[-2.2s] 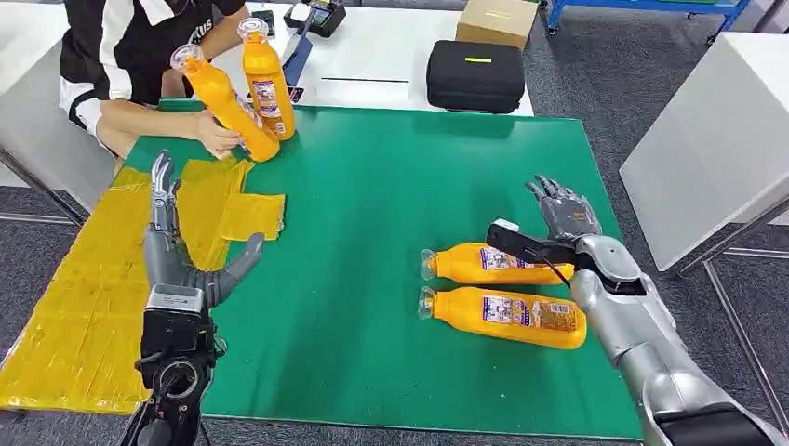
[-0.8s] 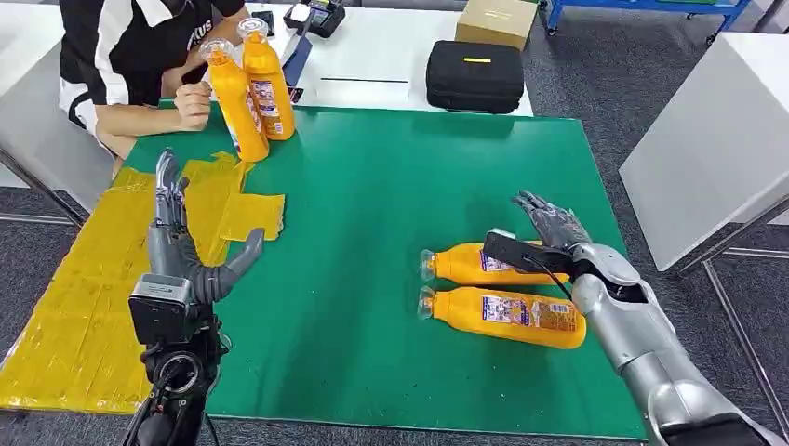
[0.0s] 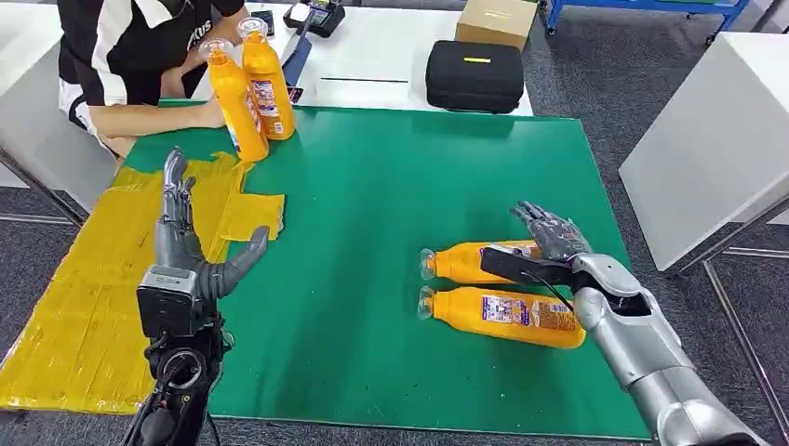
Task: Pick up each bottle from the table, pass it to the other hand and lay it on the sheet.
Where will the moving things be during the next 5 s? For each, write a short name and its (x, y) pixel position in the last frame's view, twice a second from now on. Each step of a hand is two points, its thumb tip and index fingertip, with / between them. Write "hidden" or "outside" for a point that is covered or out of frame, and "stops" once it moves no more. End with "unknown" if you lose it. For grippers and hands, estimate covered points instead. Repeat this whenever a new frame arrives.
orange detergent bottle: (502, 264) (502, 264) (502, 264) (504, 264) (505, 261) (504, 249) (496, 207) (468, 194) (425, 200) (383, 207) (350, 213)
left robot hand: (264, 228)/(178, 149) (264, 228)/(178, 149) (261, 227)/(174, 148) (267, 233)/(184, 152) (267, 235)/(184, 154) (269, 238)/(187, 156) (275, 247)/(205, 162) (289, 257)/(234, 170) (310, 268)/(270, 179) (330, 279)/(306, 188) (341, 278)/(316, 196)
right robot hand: (505, 264)/(513, 208) (508, 271)/(513, 217) (513, 278)/(515, 224) (523, 283)/(533, 236) (525, 283)/(542, 244) (524, 275)/(546, 239) (518, 249)/(543, 206) (486, 244)/(513, 198) (437, 256)/(465, 205) (388, 267)/(416, 213) (361, 276)/(387, 219)

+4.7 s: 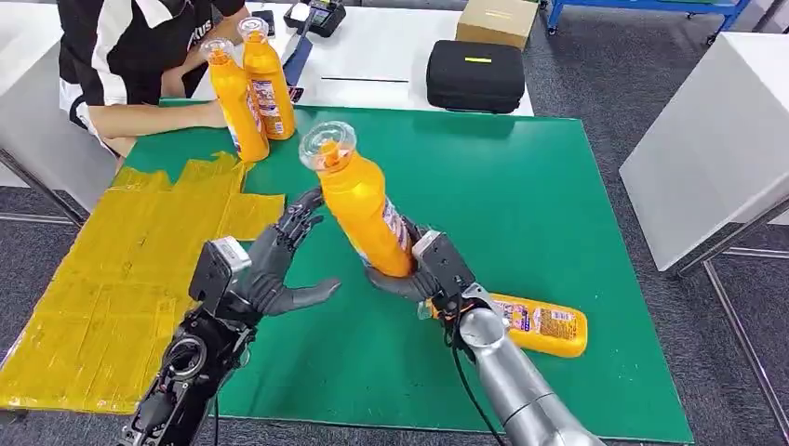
orange detergent bottle: (366, 209) (350, 214) (334, 224) (310, 241) (305, 249) (303, 250) (276, 245) (242, 237) (217, 220) (194, 196) (163, 182)
left robot hand: (338, 283)/(320, 192) (341, 278)/(316, 196) (341, 275)/(321, 190) (340, 275)/(330, 184) (339, 279)/(336, 215) (338, 279)/(330, 233) (312, 264)/(287, 229) (281, 247)/(234, 220) (256, 238)/(194, 202) (224, 222)/(189, 168) (191, 209)/(182, 151)
right robot hand: (369, 271)/(397, 216) (360, 276)/(386, 220) (345, 287)/(372, 230) (323, 306)/(352, 247) (319, 313)/(347, 255) (317, 314)/(346, 258) (338, 310)/(371, 233) (365, 307)/(403, 206) (399, 302)/(455, 194) (461, 287)/(542, 182) (511, 278)/(608, 180)

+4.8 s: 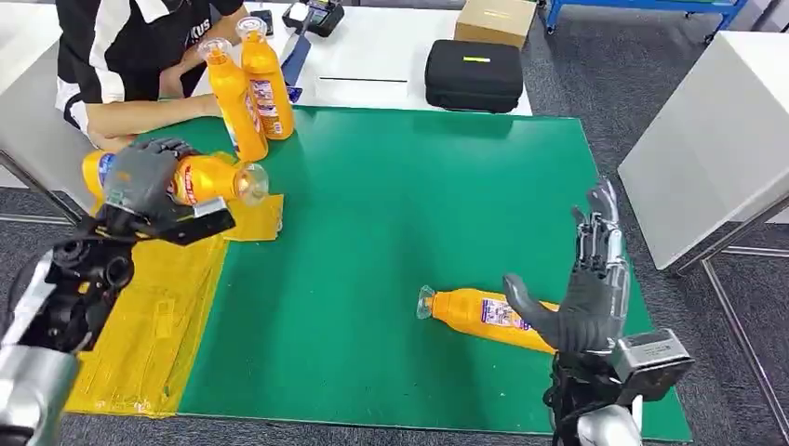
orange detergent bottle: (170, 179) (152, 186) (133, 193) (148, 222) (160, 237) (190, 257) (201, 261) stops
left robot hand: (197, 207)/(187, 147) (182, 212)/(174, 157) (166, 217)/(160, 168) (173, 240)/(168, 195) (176, 260)/(179, 211) (213, 276)/(214, 224) (229, 247)/(231, 205) (248, 206)/(246, 151) (265, 276)/(248, 201) (272, 307)/(240, 220) (264, 307)/(224, 216)
right robot hand: (508, 278)/(604, 180) (515, 278)/(613, 181) (521, 278)/(623, 182) (492, 274)/(574, 176) (482, 276)/(558, 186) (484, 269)/(558, 182) (497, 273)/(574, 186) (514, 294)/(591, 210) (501, 345)/(552, 251) (493, 359)/(523, 267) (498, 348)/(518, 273)
human hand on the left: (218, 95)/(229, 106) (218, 95)/(229, 106) (218, 95)/(229, 106) (218, 95)/(229, 106) (218, 95)/(229, 106) (218, 95)/(229, 106) (218, 95)/(229, 106) (216, 94)/(228, 107) (215, 92)/(228, 107) (213, 87)/(227, 105) (204, 167)/(202, 187)

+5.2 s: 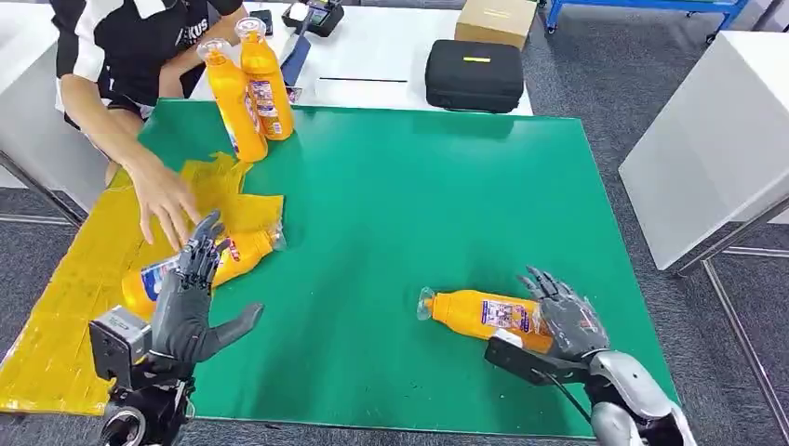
orange detergent bottle: (199, 266) (187, 255) (153, 155) (153, 91) (184, 84) (215, 77) (227, 74) stops
orange detergent bottle: (507, 320) (506, 318) (503, 306) (508, 277) (518, 240) (528, 202) (471, 199) (395, 216) (338, 231) (303, 240) (287, 252)
left robot hand: (259, 307)/(217, 213) (259, 302)/(215, 211) (262, 299)/(216, 209) (269, 299)/(227, 211) (280, 300)/(243, 217) (290, 301)/(259, 222) (302, 301)/(275, 225) (308, 290)/(282, 224) (311, 273)/(283, 221) (310, 273)/(282, 219) (307, 281)/(289, 216)
right robot hand: (503, 344)/(520, 276) (507, 339)/(524, 282) (509, 330)/(522, 282) (507, 309)/(527, 266) (504, 280)/(539, 240) (501, 251)/(550, 214) (453, 252)/(497, 206) (402, 267)/(425, 211) (367, 280)/(370, 218) (344, 287)/(337, 223) (327, 300)/(318, 236)
human hand on the left: (199, 222)/(186, 243) (196, 221)/(183, 244) (145, 127)/(148, 147) (130, 62)/(144, 77) (160, 58)/(174, 72) (190, 54)/(205, 66) (208, 68)/(221, 78) (213, 80)/(225, 90) stops

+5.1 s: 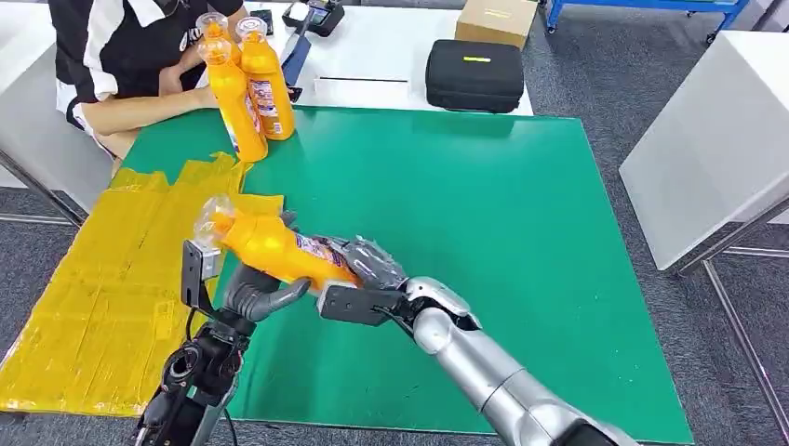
orange detergent bottle: (284, 255) (285, 267) (289, 270) (289, 265) (272, 231) (256, 197) (211, 147) (195, 154) (187, 175) (191, 200) (202, 207)
left robot hand: (307, 282)/(291, 216) (314, 287)/(300, 221) (320, 289)/(304, 237) (318, 285)/(303, 242) (290, 255)/(275, 203) (261, 225)/(247, 163) (229, 174)/(219, 119) (214, 179)/(210, 129) (205, 200)/(207, 152) (201, 221)/(206, 166) (198, 220)/(197, 155)
right robot hand: (323, 303)/(314, 239) (316, 320)/(316, 255) (317, 324)/(321, 259) (320, 333)/(325, 260) (329, 359)/(320, 246) (337, 385)/(315, 233) (371, 407)/(359, 242) (378, 411)/(369, 247) (377, 411)/(369, 250) (372, 407)/(362, 253) (365, 405)/(352, 257)
human hand on the left: (215, 86)/(227, 96) (215, 86)/(227, 96) (215, 86)/(227, 96) (214, 86)/(227, 96) (213, 86)/(226, 96) (212, 86)/(225, 96) (212, 86)/(224, 96) (212, 86)/(224, 96) (212, 85)/(224, 95) (212, 85)/(224, 95) (198, 53)/(209, 57)

